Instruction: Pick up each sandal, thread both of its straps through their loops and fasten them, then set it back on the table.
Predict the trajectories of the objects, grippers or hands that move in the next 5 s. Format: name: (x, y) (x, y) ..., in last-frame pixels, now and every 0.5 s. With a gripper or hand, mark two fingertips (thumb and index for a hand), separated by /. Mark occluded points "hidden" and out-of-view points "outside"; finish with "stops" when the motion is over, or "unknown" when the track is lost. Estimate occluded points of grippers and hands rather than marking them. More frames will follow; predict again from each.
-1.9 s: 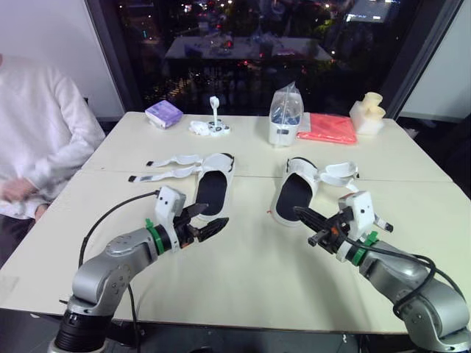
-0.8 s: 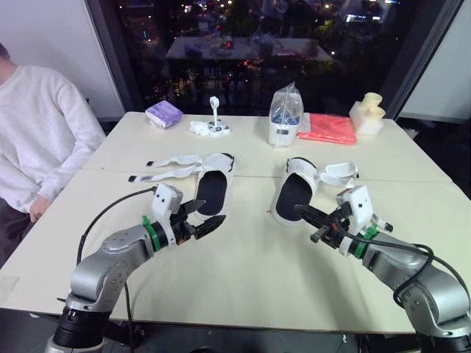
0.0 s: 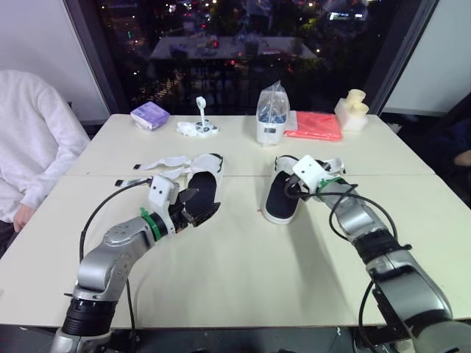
white sandal with black insole: (291, 186) (291, 186) (288, 191) (284, 221) (280, 234) (278, 234) (280, 234) (284, 235) stops
left gripper: (220, 203)/(199, 189) (219, 203)/(197, 190) (220, 200)/(199, 186) (224, 194)/(202, 180) (229, 202)/(210, 184) (230, 212)/(221, 199) (235, 220)/(232, 215) (242, 226)/(239, 226) (247, 230)/(245, 232) stops
right gripper: (280, 177)/(289, 172) (276, 179)/(287, 170) (270, 181)/(277, 173) (262, 216)/(270, 217) (256, 220)/(269, 231) (274, 204)/(284, 230) (298, 191)/(295, 224) (309, 187)/(296, 216) (312, 192)/(294, 209) (301, 189)/(283, 195) (281, 178)/(275, 174)
hand on the right: (14, 223)/(16, 232) (13, 223)/(15, 232) (14, 223)/(16, 232) (13, 223)/(15, 231) (13, 223)/(15, 231) (13, 223)/(15, 231) (15, 222)/(18, 230) (20, 218)/(23, 227) stops

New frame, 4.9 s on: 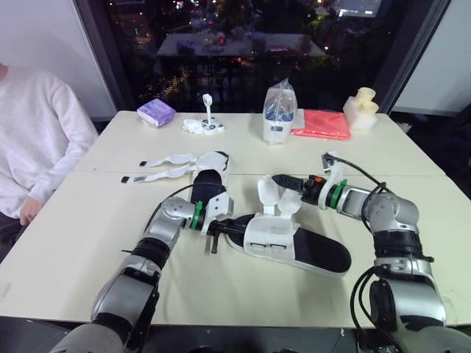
white sandal with black insole: (286, 237) (286, 234) (286, 233) (287, 234) (292, 240) (292, 245) (293, 248) (294, 247) (296, 244) (298, 241) (298, 240)
left gripper: (249, 230)/(247, 233) (249, 231)/(247, 234) (249, 231)/(247, 234) (250, 232)/(248, 235) (252, 235)/(250, 238) (253, 236)/(251, 239) (254, 237)/(252, 240) (256, 239)/(254, 242) stops
right gripper: (279, 182)/(272, 177) (291, 163)/(288, 159) (295, 159)/(293, 156) (283, 178)/(280, 175) (281, 238)/(273, 249) (294, 267)/(291, 299) (290, 277)/(283, 304) (272, 279)/(266, 287) (275, 248)/(272, 247) (288, 224)/(286, 223) (296, 222)/(293, 221)

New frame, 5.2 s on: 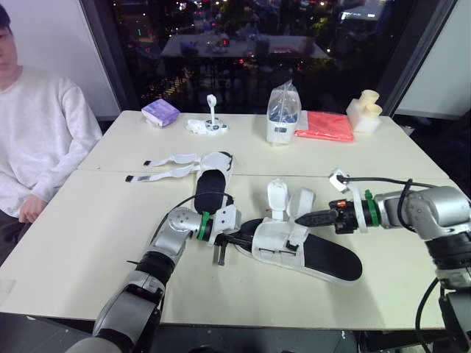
white sandal with black insole: (298, 240) (298, 240) (298, 240) (299, 240) (301, 245) (301, 248) (302, 249) (303, 252) stops
right gripper: (297, 221)/(294, 221) (288, 224)/(285, 224) (290, 223)/(287, 223) (294, 221)/(291, 221) (290, 224)/(287, 224) (285, 226)/(282, 226) (288, 226)/(285, 226) (289, 229)/(286, 229) (288, 238)/(285, 238) (290, 248)/(283, 253) (297, 257)/(287, 272)

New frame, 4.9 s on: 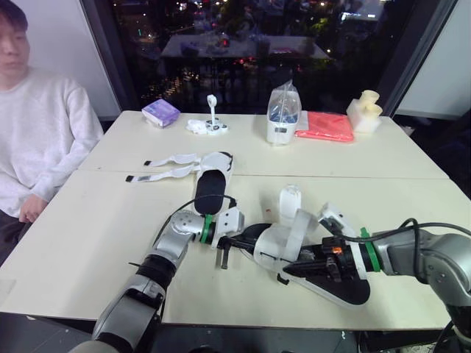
white sandal with black insole: (304, 255) (304, 254) (304, 254) (299, 250) (297, 248) (297, 249) (298, 250) (301, 255) (304, 256) (305, 254) (305, 252)
left gripper: (260, 245)/(258, 248) (260, 246)/(258, 249) (260, 245)/(258, 248) (260, 250)/(258, 253) (261, 253)/(259, 256) (261, 253)/(259, 256) (262, 254)/(260, 257) (264, 257)/(262, 260) (266, 258)/(264, 261) stops
right gripper: (293, 257)/(283, 269) (313, 256)/(307, 285) (309, 261)/(299, 287) (302, 269)/(291, 295) (297, 283)/(286, 304) (294, 304)/(287, 317) (291, 325)/(288, 330) (298, 350)/(295, 352) (297, 320)/(296, 324) (302, 258)/(300, 261) (298, 242)/(295, 243)
hand on the right: (19, 215)/(21, 222) (19, 215)/(21, 222) (20, 214)/(22, 221) (20, 214)/(22, 221) (20, 214)/(22, 221) (21, 214)/(23, 221) (21, 213)/(23, 221) (24, 212)/(26, 219) (29, 210)/(31, 217) stops

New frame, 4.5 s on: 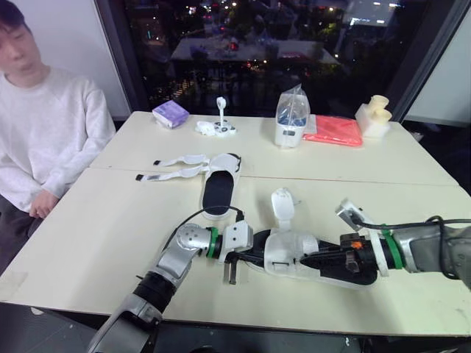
right gripper: (302, 258)/(300, 261) (298, 242)/(295, 243) (294, 226)/(290, 225) (290, 220)/(285, 222) (289, 220)/(284, 222) (289, 208)/(286, 206) (291, 193)/(289, 190) (295, 207)/(292, 205) (297, 224)/(293, 222) (302, 200)/(291, 204) (295, 185)/(280, 192)
hand on the right: (29, 210)/(32, 217) (29, 210)/(31, 217) (28, 210)/(30, 218) (28, 210)/(30, 218) (28, 210)/(30, 218) (27, 211)/(29, 218) (25, 211)/(28, 218) (24, 213)/(27, 221) (23, 216)/(25, 224) stops

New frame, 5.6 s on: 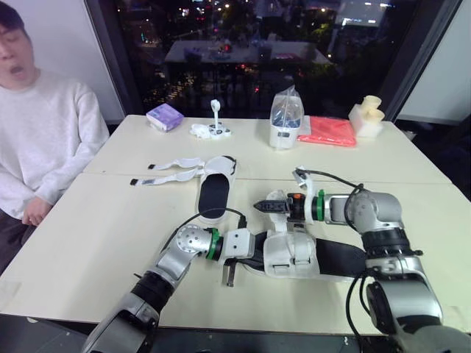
white sandal with black insole: (302, 252) (301, 249) (302, 249) (302, 252) (306, 261) (308, 264) (309, 265) (309, 263) (310, 262) stops
right gripper: (265, 204)/(253, 206) (260, 184)/(254, 184) (263, 193)/(259, 191) (270, 220)/(266, 219) (281, 275)/(280, 286) (301, 293)/(304, 336) (314, 282)/(312, 315) (302, 274)/(300, 293) (290, 266)/(287, 272) (281, 243)/(278, 243) (283, 241)/(280, 241)
hand on the right: (22, 217)/(24, 224) (22, 217)/(24, 224) (21, 215)/(23, 223) (21, 213)/(23, 221) (22, 215)/(26, 223) (12, 217)/(23, 228) (21, 219)/(33, 227) (21, 218)/(31, 226) (21, 217)/(28, 225) stops

